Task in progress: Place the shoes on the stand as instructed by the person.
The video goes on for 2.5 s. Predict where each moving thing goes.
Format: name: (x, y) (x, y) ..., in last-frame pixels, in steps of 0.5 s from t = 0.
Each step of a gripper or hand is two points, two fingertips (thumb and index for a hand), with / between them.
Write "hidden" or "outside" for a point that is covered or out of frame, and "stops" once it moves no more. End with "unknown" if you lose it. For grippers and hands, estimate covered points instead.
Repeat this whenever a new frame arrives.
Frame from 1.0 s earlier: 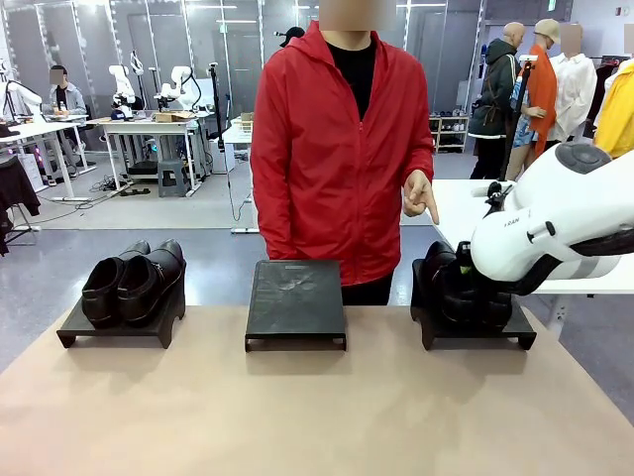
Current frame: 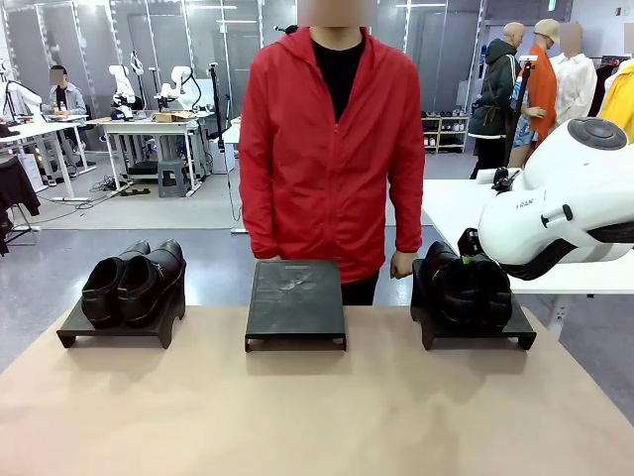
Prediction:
hand on the left: (279, 278)/(272, 287) (250, 285)/(243, 292) (235, 291)/(228, 297) (241, 293)/(234, 300) (243, 297)/(236, 303) (244, 298)/(237, 304)
hand on the right: (391, 276)/(398, 278) (354, 280)/(360, 286) (334, 286)/(339, 293) (340, 293)/(345, 299) (354, 292)/(360, 297) (351, 298)/(358, 302)
robot's right gripper: (503, 259)/(467, 259) (500, 256)/(464, 255) (551, 247)/(519, 234) outside/(623, 281) outside outside

